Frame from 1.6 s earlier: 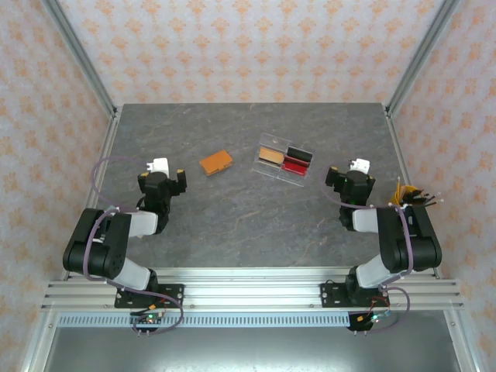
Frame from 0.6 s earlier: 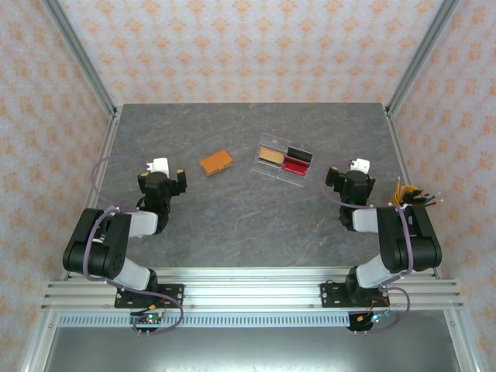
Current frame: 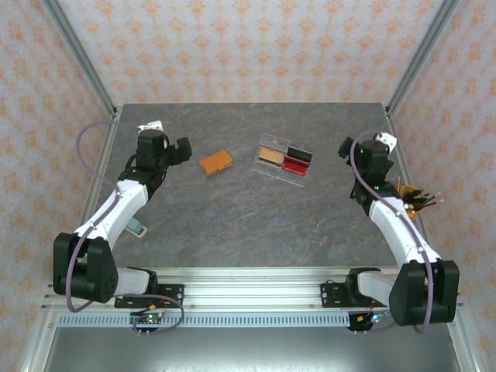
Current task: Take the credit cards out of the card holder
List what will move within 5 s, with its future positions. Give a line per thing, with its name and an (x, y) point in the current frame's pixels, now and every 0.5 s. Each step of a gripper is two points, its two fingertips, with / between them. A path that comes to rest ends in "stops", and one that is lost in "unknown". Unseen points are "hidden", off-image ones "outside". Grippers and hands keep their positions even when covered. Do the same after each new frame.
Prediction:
orange card holder: (216, 162) (216, 162) (216, 162) (216, 162) (216, 162) (216, 163) (220, 174) (221, 179) (221, 179) (221, 182) (229, 189)
robot's left gripper: (155, 149)/(182, 143) (185, 177)/(202, 162) (196, 176)/(206, 163) (205, 176)/(212, 166) (209, 170)/(212, 164) (205, 165)/(206, 164) (210, 179)/(211, 178) (210, 180)/(211, 180) (210, 180)/(211, 180) (201, 181)/(210, 170) (172, 179)/(191, 159)
robot's right gripper: (352, 142)/(378, 157) (315, 153)/(338, 166) (300, 154)/(322, 167) (299, 155)/(321, 168) (299, 156)/(320, 169) (286, 159)/(310, 167) (243, 176)/(261, 165) (226, 196)/(236, 178) (223, 188)/(230, 175) (228, 188)/(230, 186) (234, 197)/(236, 196)

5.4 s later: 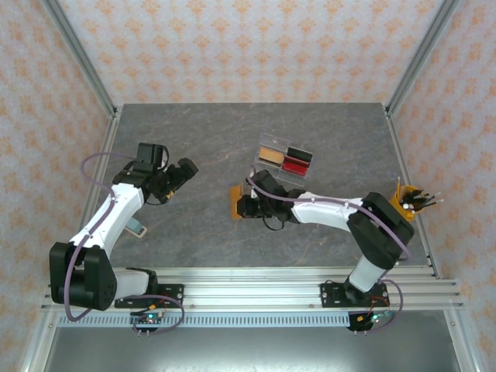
orange card holder: (237, 202) (248, 208) stops
robot's left gripper: (174, 190)/(194, 172) (184, 195)/(205, 180) (208, 203)/(221, 195) (222, 206)/(231, 200) (229, 207)/(236, 203) (231, 208)/(235, 205) stops
robot's right gripper: (239, 208)/(241, 208) (252, 200)/(267, 203) (247, 204)/(260, 204) (248, 206)/(260, 206) (245, 207)/(255, 205) (244, 207)/(255, 205) (244, 205)/(258, 203) (244, 204)/(257, 202) (249, 201)/(259, 200) (252, 198)/(261, 197) (242, 204)/(251, 202)

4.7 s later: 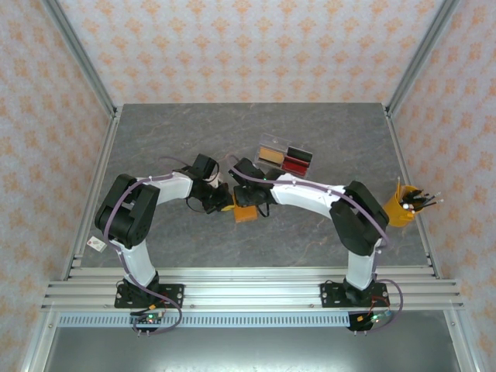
orange card holder: (245, 206) (245, 206) (245, 206) (245, 206) (244, 206) (242, 206) (238, 205) (231, 205) (227, 207) (222, 208) (229, 204)
robot's left gripper: (232, 207)/(232, 207) (232, 207)/(232, 207) (232, 207)/(232, 207) (232, 207)/(232, 207) (228, 207)/(231, 205) (214, 199)/(227, 192) (179, 195)/(201, 181) (169, 206)/(192, 191) (170, 210)/(193, 194) (173, 210)/(196, 195) (194, 208)/(206, 200)
robot's right gripper: (241, 198)/(249, 196) (243, 204)/(251, 202) (247, 202)/(249, 201) (259, 197)/(259, 197) (262, 196)/(267, 197) (260, 199)/(265, 199) (255, 194)/(256, 194) (234, 191)/(235, 191) (228, 192)/(229, 192) (225, 190)/(226, 190) (256, 195)/(257, 195)

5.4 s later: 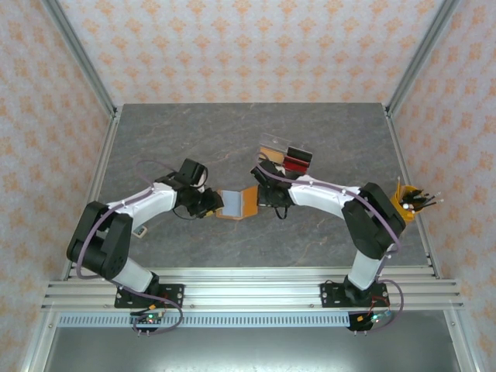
robot's left gripper: (214, 211)/(221, 207) (219, 200)/(225, 197) (221, 202)/(226, 200) (219, 205)/(226, 202) (225, 205)/(231, 203) (231, 204)/(238, 200) (241, 203)/(247, 199) (244, 205)/(254, 200) (244, 204)/(252, 200) (245, 204)/(248, 202) (235, 197)/(239, 195)
robot's right gripper: (269, 199)/(269, 199) (268, 200)/(268, 200) (267, 203)/(267, 203) (266, 204)/(266, 204) (266, 204)/(266, 204) (264, 204)/(265, 204) (263, 199)/(268, 200) (264, 193)/(273, 194) (256, 199)/(261, 199) (256, 206)/(257, 206) (255, 206)/(256, 206)

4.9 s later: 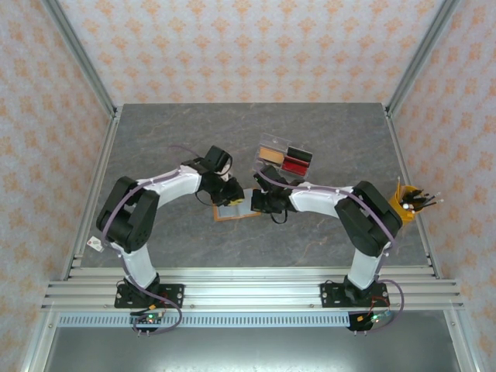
robot's left gripper: (239, 201)/(242, 200) (218, 201)/(224, 197) (217, 205)/(224, 202) (217, 204)/(225, 200) (217, 205)/(225, 201) (221, 204)/(226, 202) (230, 199)/(235, 197) (235, 199)/(238, 198) (237, 200)/(244, 196) (240, 198)/(248, 194) (226, 194)/(232, 190)
robot's right gripper: (255, 205)/(256, 205) (255, 206)/(256, 206) (254, 206)/(256, 206) (254, 206)/(255, 206) (254, 206)/(255, 206) (254, 206)/(255, 206) (254, 206)/(255, 206) (252, 206)/(254, 206) (254, 205)/(258, 205) (264, 198)/(269, 199) (252, 192)/(255, 192)

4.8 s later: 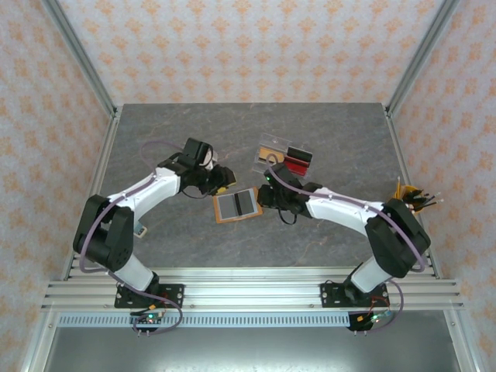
robot's left gripper: (228, 188)/(235, 183) (229, 199)/(233, 197) (236, 203)/(240, 200) (236, 204)/(240, 201) (238, 203)/(242, 201) (238, 203)/(242, 201) (238, 200)/(242, 198) (239, 200)/(242, 198) (240, 202)/(242, 201) (239, 203)/(241, 202) (232, 202)/(232, 202)
robot's right gripper: (261, 196)/(265, 197) (248, 196)/(251, 196) (252, 201)/(255, 201) stops

